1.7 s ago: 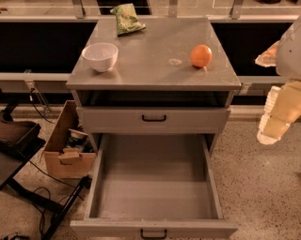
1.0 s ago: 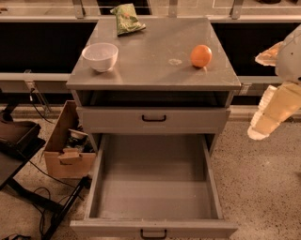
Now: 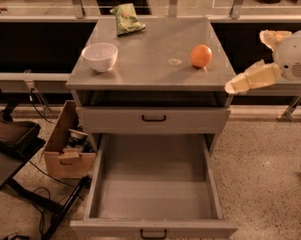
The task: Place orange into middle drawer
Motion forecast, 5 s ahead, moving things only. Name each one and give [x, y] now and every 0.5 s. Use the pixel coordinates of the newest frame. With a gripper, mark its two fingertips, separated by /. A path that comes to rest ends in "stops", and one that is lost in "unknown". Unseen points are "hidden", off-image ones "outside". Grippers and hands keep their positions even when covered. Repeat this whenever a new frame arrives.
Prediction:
orange: [201, 56] [201, 56] [201, 56] [201, 56] [201, 56] [201, 56] [201, 56] [197, 57] [195, 50] [200, 40] [205, 30]
robot gripper: [228, 88]/[262, 35] [220, 82]/[257, 34] [213, 75]/[252, 33] [205, 69]/[245, 32] [195, 62]/[232, 31] [188, 58]/[222, 33] [185, 62]/[215, 41] [182, 63]/[204, 48] [184, 57]/[200, 42] [188, 49]/[205, 29] [192, 41]/[209, 17]

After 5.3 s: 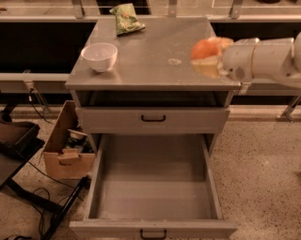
orange: [206, 53] [198, 103] [192, 135] [188, 151] [174, 158] [156, 167] [144, 176] [143, 178] [142, 181] [142, 184] [142, 186]
robot gripper: [193, 64]/[209, 40] [187, 112]/[201, 90] [182, 144]/[196, 124] [178, 159]/[192, 141] [165, 165]/[178, 148] [148, 174]/[160, 158] [137, 183]/[148, 167] [136, 186]/[147, 170] [135, 189]/[146, 172] [134, 195]/[146, 171] [133, 198]/[146, 169]

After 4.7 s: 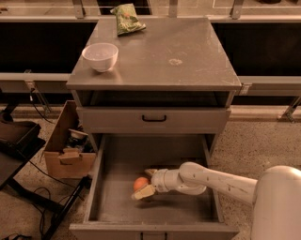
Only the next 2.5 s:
robot gripper: [134, 197]/[146, 171] [133, 199]/[146, 168] [132, 200]/[146, 164] [138, 201]/[151, 160] [149, 191]/[160, 147] [149, 185]/[164, 139]

